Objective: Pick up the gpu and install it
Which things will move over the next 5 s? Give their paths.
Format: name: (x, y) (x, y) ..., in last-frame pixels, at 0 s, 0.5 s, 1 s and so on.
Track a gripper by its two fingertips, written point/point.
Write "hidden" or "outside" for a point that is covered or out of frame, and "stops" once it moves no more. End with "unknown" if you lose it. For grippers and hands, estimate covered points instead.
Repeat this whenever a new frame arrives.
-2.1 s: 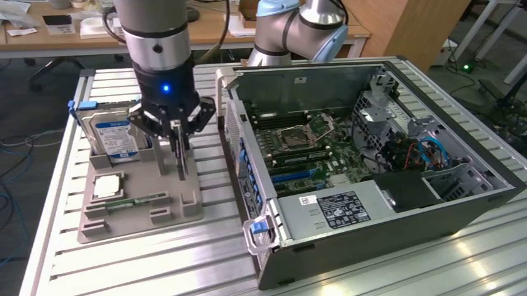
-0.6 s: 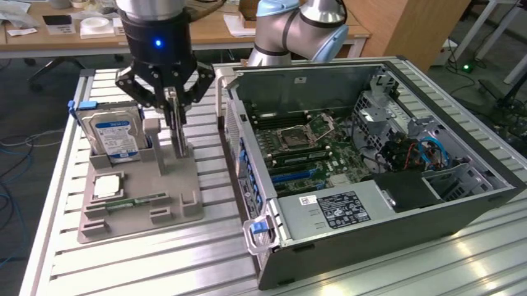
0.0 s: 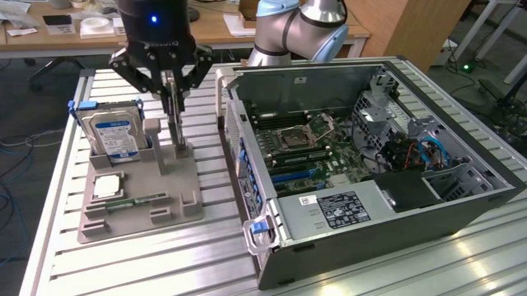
green graphics card: (175, 115) (173, 106) (171, 102) (172, 101) (173, 100) (173, 100) (176, 99) (179, 99) (183, 98) (186, 98) (192, 97)
gripper: (180, 107)/(168, 108) (179, 100)/(166, 101) (178, 97)/(166, 98) (178, 97)/(165, 98) (179, 97)/(166, 98) (179, 96)/(167, 97) (179, 94)/(167, 95) (182, 94)/(170, 95) (187, 93)/(175, 94) (191, 93)/(179, 94) (196, 93)/(184, 94)

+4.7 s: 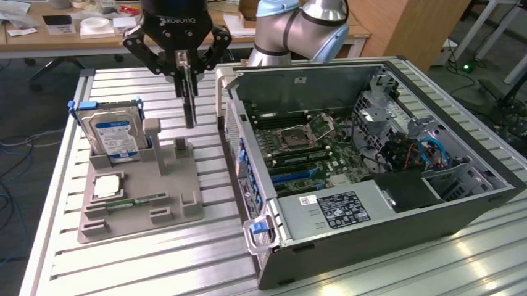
green graphics card: (188, 98) (195, 97) (203, 97) (213, 96) (223, 95) (234, 94) (243, 93) (250, 92) (257, 91) (264, 91) (272, 90)
gripper: (192, 93)/(180, 94) (198, 93)/(186, 94) (206, 92)/(194, 93) (216, 91)/(204, 92) (225, 90)/(214, 91) (234, 90)/(223, 90) (245, 89)/(234, 90) (253, 88)/(242, 89) (258, 88)/(247, 89) (263, 87)/(253, 88) (272, 86)/(262, 87)

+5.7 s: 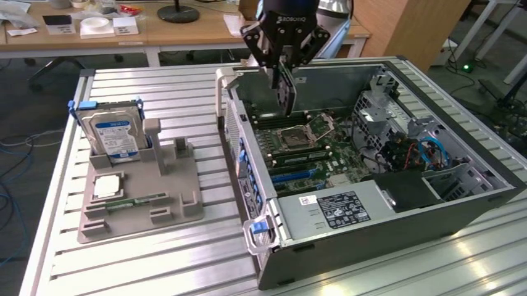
green graphics card: (285, 89) (294, 88) (303, 87) (313, 86) (321, 85) (327, 85) (331, 85) (335, 85) stops
gripper: (282, 85)/(272, 85) (290, 84)/(281, 85) (300, 83)/(290, 83) (309, 82)/(300, 83) (317, 81)/(308, 82) (322, 81)/(313, 82) (326, 81)/(317, 81) (329, 80)/(321, 81) stops

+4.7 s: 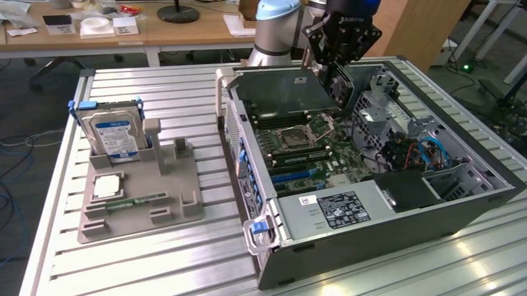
green graphics card: (338, 85) (337, 85) (337, 85) (336, 84) (334, 83) (331, 81) (329, 80) (328, 79) stops

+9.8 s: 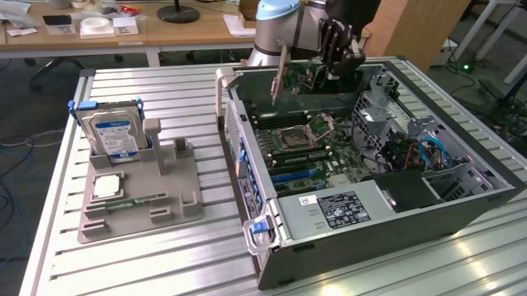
green graphics card: (320, 79) (320, 81) (320, 82) (320, 84) (320, 85) (320, 87) (319, 88) (318, 91) (318, 93) (316, 97) (315, 99)
gripper: (322, 82)/(325, 88) (322, 83)/(326, 88) (321, 84)/(326, 90) (321, 86)/(325, 91) (321, 87)/(325, 93) (322, 89)/(325, 95) (322, 91)/(326, 97) (322, 93)/(326, 99) (322, 95)/(326, 101) (321, 99)/(324, 105) (320, 99)/(324, 105)

